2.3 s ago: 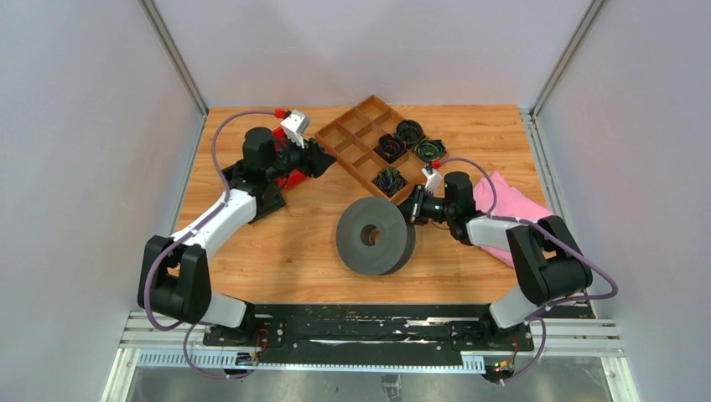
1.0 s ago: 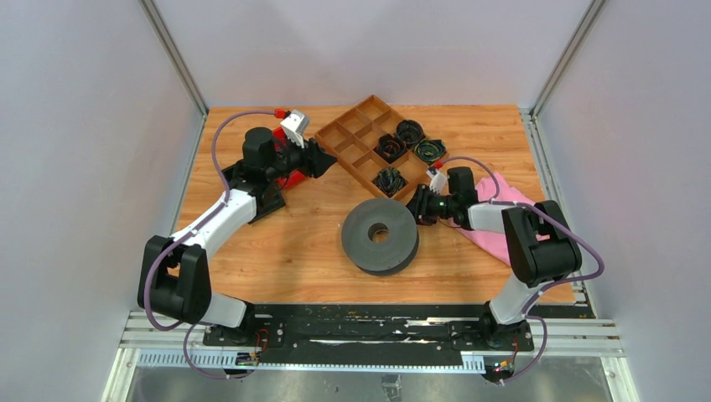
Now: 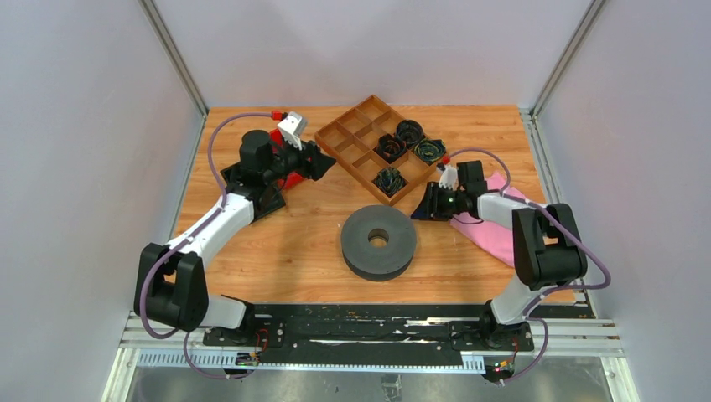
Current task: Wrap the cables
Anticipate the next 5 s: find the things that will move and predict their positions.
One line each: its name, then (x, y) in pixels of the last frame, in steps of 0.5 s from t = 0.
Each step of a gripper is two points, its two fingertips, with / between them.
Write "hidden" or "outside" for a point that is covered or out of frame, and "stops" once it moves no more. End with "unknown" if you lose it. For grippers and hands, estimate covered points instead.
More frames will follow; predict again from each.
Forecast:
robot's left gripper: (320, 150)/(335, 159) (315, 146)/(332, 156) (313, 147)/(331, 157) (312, 146)/(331, 157) (312, 146)/(331, 157) (312, 146)/(331, 157) (312, 148)/(331, 158) (316, 154)/(332, 165) (331, 172)/(343, 186) (350, 189)/(359, 207) (368, 201)/(376, 216)
robot's right gripper: (412, 216)/(419, 217) (423, 210)/(431, 209) (427, 230)/(436, 227) (425, 248)/(433, 241) (430, 248)/(435, 244) (431, 239)/(433, 238) (421, 216)/(421, 215) (403, 197)/(403, 197) (388, 197)/(389, 197) (375, 200)/(375, 200) (375, 203)/(376, 202)

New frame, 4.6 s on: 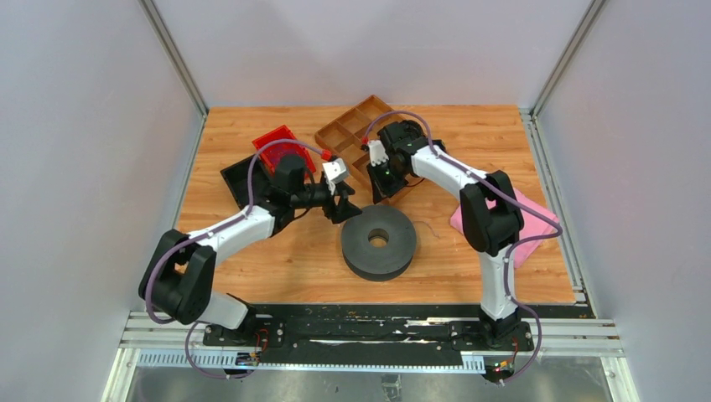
robot's left gripper: (355, 193)/(363, 211) (367, 201)/(376, 216) (348, 177)/(360, 197) (333, 167)/(345, 191) (330, 167)/(342, 191) (330, 168)/(343, 191) (332, 169)/(344, 193) (333, 171)/(346, 194) (334, 170)/(347, 193) (334, 169)/(347, 193) (380, 223)/(373, 248)
robot's right gripper: (374, 202)/(375, 202) (378, 202)/(379, 201) (423, 224)/(436, 213) (421, 271)/(428, 252) (422, 268)/(428, 253) (433, 241)/(437, 235) (423, 220)/(426, 217) (422, 218)/(424, 214) (433, 236)/(438, 228) (430, 248)/(435, 238) (437, 245)/(443, 235)

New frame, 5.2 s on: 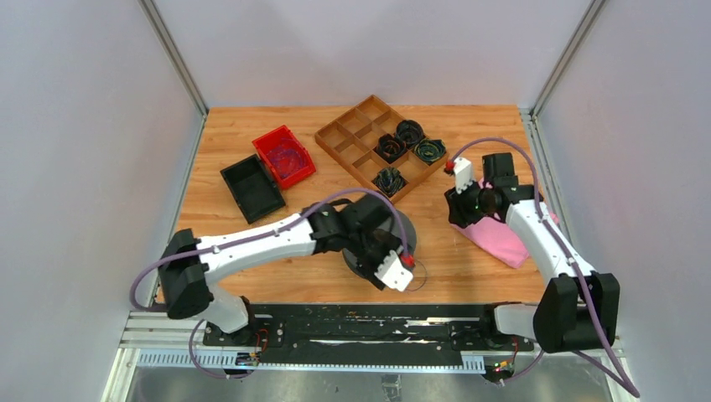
robot's left gripper: (403, 258)/(389, 278) (414, 289)/(399, 299) (411, 286)/(403, 291) (415, 280)/(415, 280) (423, 233)/(423, 233) (402, 211)/(402, 211) (372, 201)/(372, 201) (349, 205)/(349, 205) (342, 226)/(342, 226) (346, 249)/(346, 249) (355, 253)/(356, 254)
robot's right gripper: (450, 220)/(459, 213) (455, 224)/(464, 220) (453, 225)/(462, 221) (453, 226)/(462, 222) (456, 223)/(465, 219) (457, 223)/(466, 219) (457, 223)/(466, 219) (457, 223)/(466, 219) (457, 224)/(466, 220) (457, 223)/(466, 219) (431, 230)/(440, 223)

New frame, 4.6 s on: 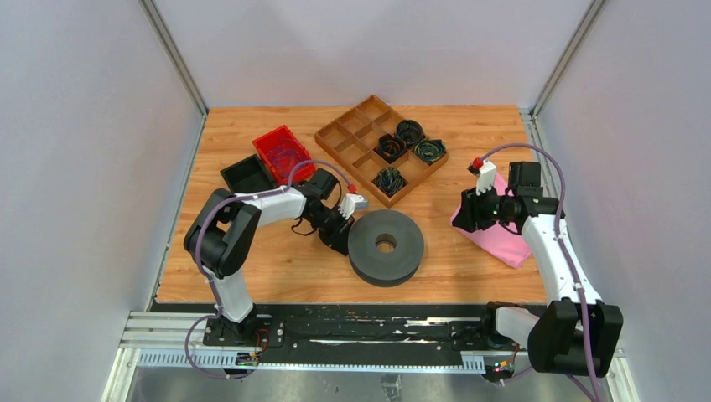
robot's left gripper: (348, 253)/(348, 253) (357, 257)/(357, 257) (364, 260)/(365, 260) (362, 260)/(365, 259) (353, 263)/(357, 262) (341, 253)/(346, 254) (307, 209)/(318, 215) (279, 191)/(302, 206) (257, 171)/(287, 184) (228, 163)/(265, 172) (220, 166)/(259, 175)
robot's right gripper: (453, 223)/(463, 218) (423, 231)/(431, 224) (414, 233)/(422, 226) (414, 233)/(422, 226) (417, 232)/(426, 224) (421, 222)/(431, 213) (436, 205)/(453, 194) (446, 210)/(466, 200) (453, 191)/(479, 179) (460, 187)/(490, 177) (478, 184)/(512, 174)

